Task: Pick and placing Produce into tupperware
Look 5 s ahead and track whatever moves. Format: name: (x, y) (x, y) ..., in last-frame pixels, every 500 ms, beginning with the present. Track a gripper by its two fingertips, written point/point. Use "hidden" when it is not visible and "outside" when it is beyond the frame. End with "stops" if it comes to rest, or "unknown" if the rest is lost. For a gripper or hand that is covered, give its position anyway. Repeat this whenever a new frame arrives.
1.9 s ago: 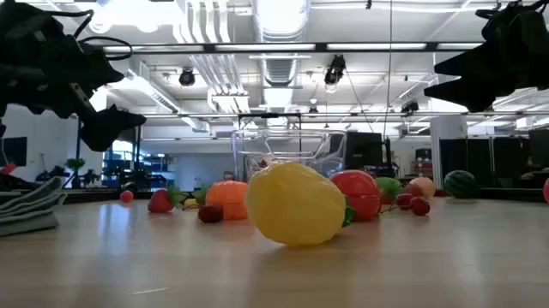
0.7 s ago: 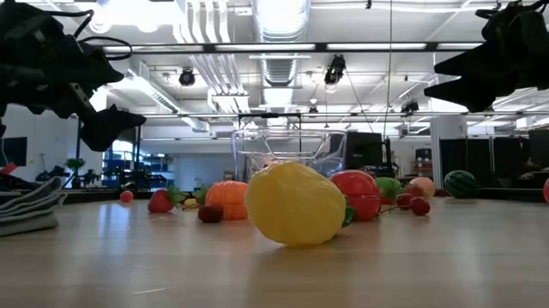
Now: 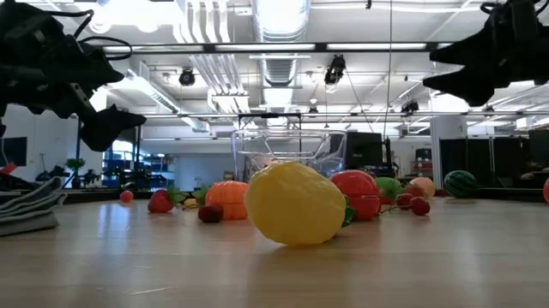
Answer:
robot's left gripper: (140, 133)/(122, 97) (148, 115)/(114, 114) (161, 96)/(159, 54) (169, 51)/(172, 27) (110, 108)/(122, 115) (107, 141)/(100, 147) (168, 89)/(189, 79) (179, 73)/(200, 57) (156, 109)/(185, 105) (132, 144)/(150, 149) (123, 175)/(135, 179)
robot's right gripper: (428, 59)/(423, 83) outside/(437, 13) outside/(396, 1) (375, 66)/(404, 82) (364, 65)/(392, 74) (379, 76)/(407, 81) (381, 75)/(408, 79) (382, 75)/(409, 78) (378, 83)/(409, 91) (373, 99)/(404, 104) (372, 105)/(402, 110)

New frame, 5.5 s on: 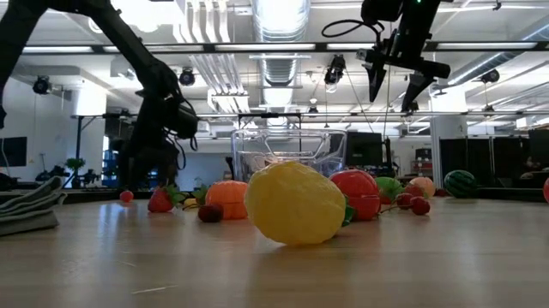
small red toy fruit: (126, 197) (126, 197) (127, 196) (146, 185) (216, 124) hidden hidden hidden hidden hidden hidden
robot's left gripper: (121, 184)/(127, 187) (120, 193)/(125, 196) (122, 194)/(126, 196) (131, 188)/(135, 190) (224, 118)/(227, 114) (262, 138)/(268, 131) (264, 116)/(275, 97) (259, 89)/(269, 68) (260, 89)/(268, 69) stops
robot's right gripper: (372, 103)/(402, 108) (371, 103)/(402, 108) (371, 103)/(402, 108) (371, 103)/(402, 108) (371, 103)/(402, 108) (370, 102)/(399, 109) (367, 101)/(395, 108) (360, 96)/(388, 104) (378, 119)/(405, 124) (434, 156)/(458, 148) (436, 154)/(463, 144)

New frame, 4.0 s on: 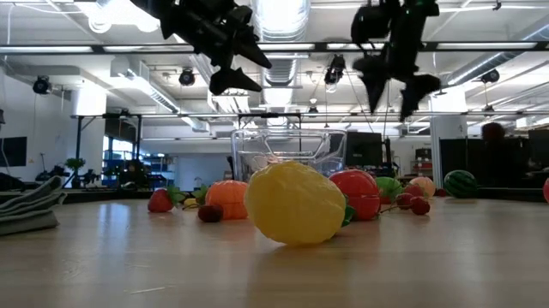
robot's right gripper: (378, 119)/(405, 124) (434, 156)/(458, 148) (436, 154)/(463, 144) (414, 137)/(453, 137) (428, 115)/(467, 124) (411, 109)/(445, 123) (409, 109)/(443, 123) (395, 108)/(428, 124) (416, 114)/(435, 107) (434, 147)/(446, 139) (447, 160)/(463, 153)

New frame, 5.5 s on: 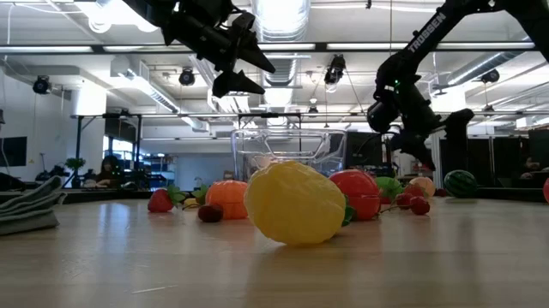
green striped toy watermelon: (460, 184) (460, 184) (460, 184) (460, 184) (460, 184) (461, 184) (463, 184) (464, 182) (426, 158) (364, 118) (307, 107)
robot's left gripper: (263, 91)/(272, 73) (263, 91)/(271, 74) (264, 89)/(273, 72) (264, 89)/(272, 73) (261, 91)/(269, 76) (256, 95)/(265, 81) (254, 97)/(264, 83) (254, 97)/(264, 83) (254, 97)/(264, 83) (245, 105)/(254, 92) (209, 72)/(219, 54)
robot's right gripper: (438, 171)/(469, 159) (424, 137)/(461, 130) (448, 146)/(488, 149) (461, 160)/(487, 170) (459, 170)/(478, 180) (457, 183)/(477, 192) (453, 186)/(472, 194) (453, 186)/(469, 193) (428, 169)/(448, 176) (347, 118)/(373, 129) (292, 106)/(319, 122)

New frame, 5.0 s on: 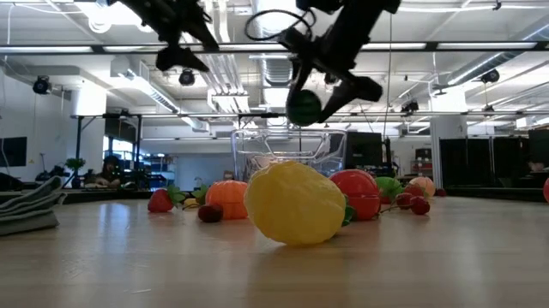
green striped toy watermelon: (304, 108) (282, 141) (259, 174) (260, 179) hidden hidden hidden hidden hidden hidden hidden
robot's left gripper: (207, 68)/(216, 49) (184, 47)/(191, 24) (183, 86)/(192, 67) (182, 107)/(188, 89) (163, 146)/(159, 148) (179, 166)/(172, 168) (181, 189)/(174, 194) (185, 196)/(179, 201) (186, 196)/(183, 199) (186, 188)/(185, 190) (235, 103)/(235, 103)
robot's right gripper: (288, 107)/(316, 123) (284, 125)/(313, 132) (262, 93)/(295, 103) (317, 88)/(348, 86) (320, 93)/(352, 91) (322, 95)/(352, 92) (334, 109)/(362, 102) (339, 116)/(366, 109) (337, 116)/(365, 109) (337, 110)/(365, 104) (349, 63)/(382, 62)

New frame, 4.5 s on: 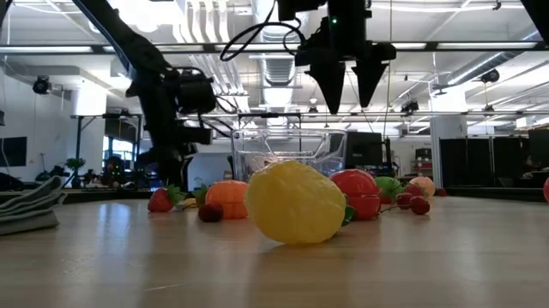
robot's left gripper: (185, 192)/(183, 193) (234, 103)/(234, 103) (261, 138)/(263, 137) (224, 125)/(229, 119) (203, 69)/(209, 55) (199, 67)/(205, 53) (195, 81)/(200, 71) (192, 70)/(196, 60) (193, 64)/(196, 57) (198, 64)/(202, 57) (198, 64)/(203, 58)
robot's right gripper: (337, 112)/(365, 106) (348, 66)/(381, 64) (378, 35)/(413, 40) (385, 77)/(421, 76) (429, 125)/(465, 116) (360, 115)/(391, 129) (340, 147)/(368, 164) (369, 171)/(385, 187) (415, 161)/(437, 168) (427, 162)/(450, 169) (423, 170)/(453, 172)

